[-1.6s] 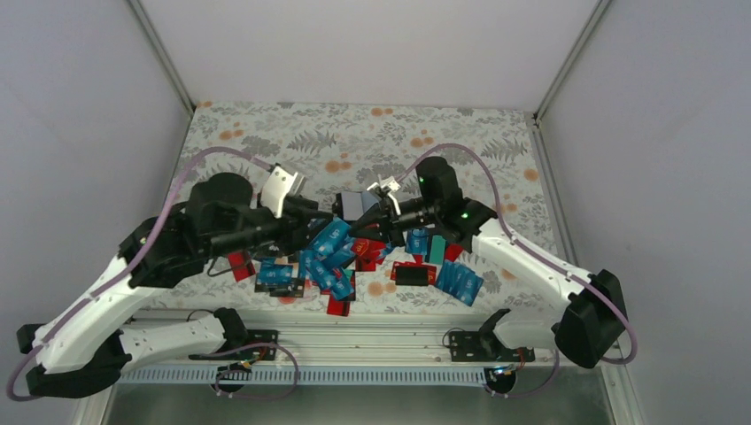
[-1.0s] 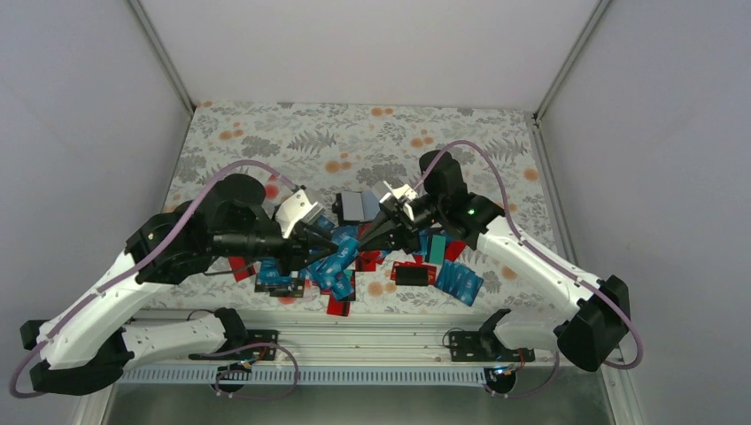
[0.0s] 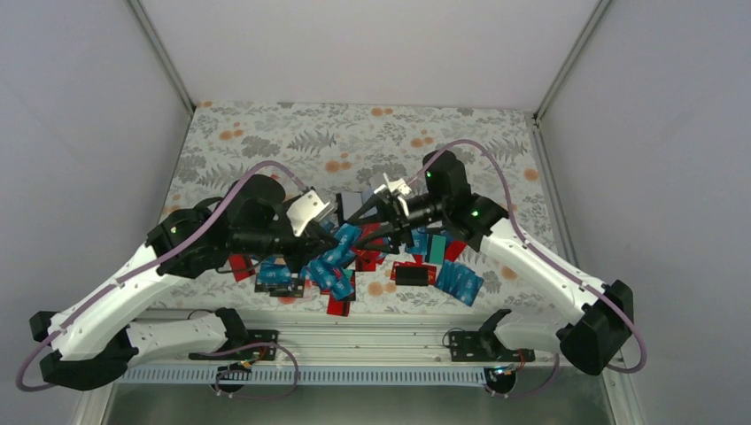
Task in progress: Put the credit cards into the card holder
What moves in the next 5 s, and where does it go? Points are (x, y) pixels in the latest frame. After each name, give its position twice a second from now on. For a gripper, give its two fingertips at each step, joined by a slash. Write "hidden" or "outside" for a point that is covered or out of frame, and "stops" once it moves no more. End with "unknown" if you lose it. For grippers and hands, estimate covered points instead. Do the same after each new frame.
blue credit card: (341, 244) (358, 207) (361, 193) (357, 198) (356, 204) (357, 205) (360, 204) (361, 203) (363, 203) stops
robot's left gripper: (336, 243)/(336, 243) (365, 201)/(365, 201) (356, 187)/(357, 187) (354, 193)/(355, 193) (355, 202)/(356, 202) (356, 202)/(357, 202) (359, 202)/(359, 201) (360, 201)/(361, 201) (361, 201)/(362, 201) (362, 203)/(362, 203) (365, 206)/(366, 205)
robot's right gripper: (356, 245)/(349, 221) (379, 173)/(395, 170) (389, 175)/(399, 177) (390, 195)/(397, 197) (389, 197)/(393, 198) (388, 197)/(392, 198) (388, 197)/(391, 198) (387, 199)/(390, 199) (388, 201)/(390, 201) stops

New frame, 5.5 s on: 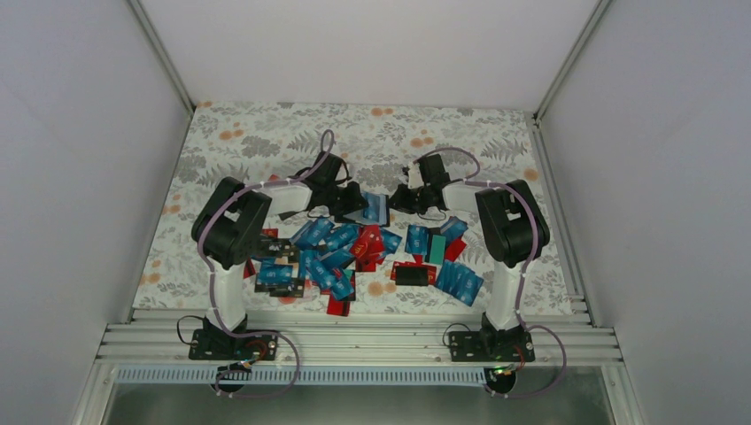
robot's left gripper: (367, 206)/(368, 206) (371, 208)/(372, 208) (368, 212)/(373, 210) (361, 218)/(377, 214) (353, 215)/(369, 214) (361, 207)/(362, 207) (361, 211)/(361, 211) (360, 214)/(360, 214) (360, 214)/(360, 214) (360, 214)/(360, 214) (353, 210)/(353, 210)
robot's right gripper: (387, 205)/(388, 206) (387, 206)/(388, 206) (387, 206)/(388, 206) (386, 210)/(388, 211) (385, 205)/(391, 207) (385, 202)/(391, 204) (384, 203)/(391, 205) (381, 204)/(388, 206) (377, 212)/(383, 215) (372, 216)/(379, 218) (365, 210)/(371, 212)

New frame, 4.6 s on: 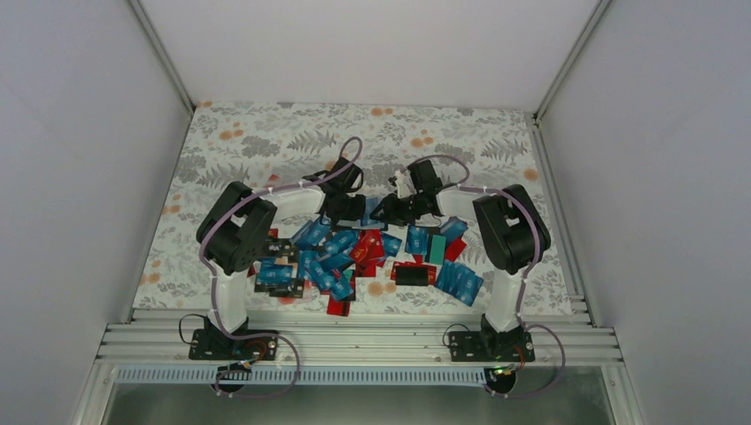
blue credit card: (371, 212) (370, 212) (355, 212) (333, 216) (327, 215) (326, 213) hidden hidden hidden hidden hidden
black card holder with clear sleeves: (359, 212) (359, 212) (358, 212) (344, 214) (340, 213) stops
robot's left gripper: (359, 214)/(360, 214) (348, 205)/(349, 205) (316, 213)/(316, 213) (301, 213)/(302, 213) (293, 215)/(294, 215) (298, 219)/(300, 219) (329, 240)/(345, 246) (358, 237)/(376, 254) (359, 239)/(374, 257) stops
robot's right gripper: (370, 217)/(377, 219) (363, 210)/(369, 212) (353, 211)/(360, 213) (326, 209)/(335, 210) (318, 206)/(330, 208) (339, 204)/(352, 203) (375, 243)/(389, 244) (397, 239)/(411, 241) (404, 241)/(419, 244) stops

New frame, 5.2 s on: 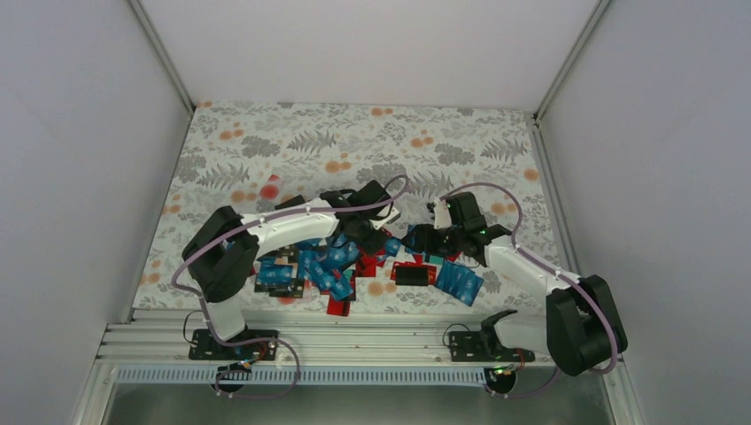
red credit card: (374, 242) (381, 237) (388, 233) (378, 223) (364, 212) (356, 216) (351, 214) (348, 208) (342, 204) (329, 211) (328, 211)
robot's left gripper: (369, 235)/(382, 247) (378, 228)/(391, 239) (382, 228)/(395, 238) (349, 203)/(374, 216) (316, 186)/(334, 198) (334, 206)/(338, 217) (340, 212)/(341, 217) (342, 213)/(342, 214) (335, 203)/(335, 203) (323, 209)/(324, 209) (324, 214)/(324, 213)
robot's right gripper: (403, 241)/(416, 244) (394, 229)/(404, 233) (394, 225)/(395, 226) (389, 218)/(389, 218) (372, 203)/(372, 202) (365, 208)/(365, 207) (360, 206)/(360, 205) (357, 208)/(357, 206) (358, 187)/(366, 178) (357, 190)/(368, 191) (358, 197)/(362, 198)

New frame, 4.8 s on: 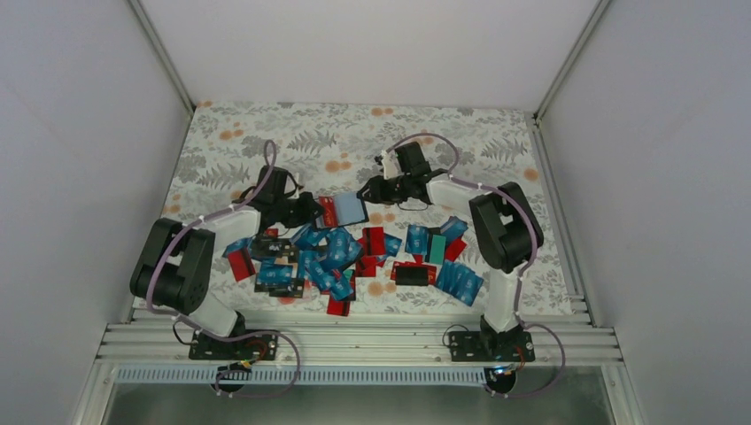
robot's right gripper: (358, 196)/(364, 197) (358, 201)/(361, 201) (358, 204)/(360, 204) (357, 204)/(359, 204) (357, 204)/(358, 204) (357, 205)/(359, 205) (358, 210)/(360, 210) (360, 218)/(362, 218) (362, 212)/(368, 213) (363, 207)/(367, 208) (360, 216)/(363, 217)

